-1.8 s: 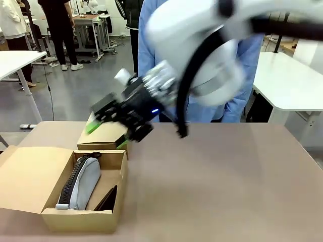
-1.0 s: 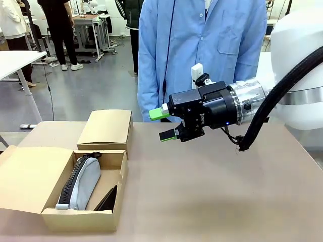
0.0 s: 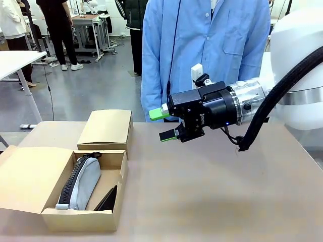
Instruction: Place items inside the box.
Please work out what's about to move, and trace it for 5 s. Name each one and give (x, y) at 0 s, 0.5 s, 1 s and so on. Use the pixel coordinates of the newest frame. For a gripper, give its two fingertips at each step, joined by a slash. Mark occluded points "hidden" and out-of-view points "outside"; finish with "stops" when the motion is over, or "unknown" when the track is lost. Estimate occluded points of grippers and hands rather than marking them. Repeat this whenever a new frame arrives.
robot's right gripper: (159, 138)/(150, 117) (200, 126)/(197, 102) (288, 143)/(301, 120) (315, 154)/outside (318, 152)/outside stops

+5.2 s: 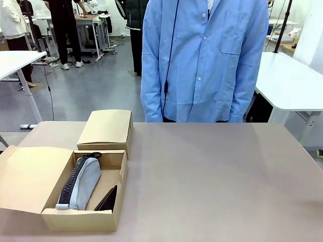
large cardboard box with hinged lid: (65, 188) (65, 188) (65, 187) (65, 184) (65, 178) (72, 181) (79, 184) (85, 186) stops
robot's left gripper: outside outside (14, 180)/(21, 160) (18, 169)/(25, 149) (24, 161)/(32, 138) (49, 144)/(57, 121) (81, 150)/(88, 128) (106, 157)/(110, 136) (110, 166)/(114, 145) (109, 166)/(113, 145) (81, 140)/(84, 125)

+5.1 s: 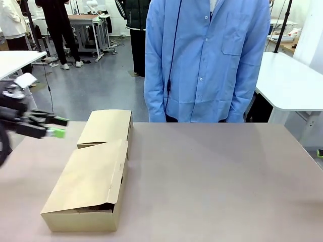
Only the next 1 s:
robot's left gripper: (65, 138)/(69, 126) outside/(4, 171) outside/(5, 167)

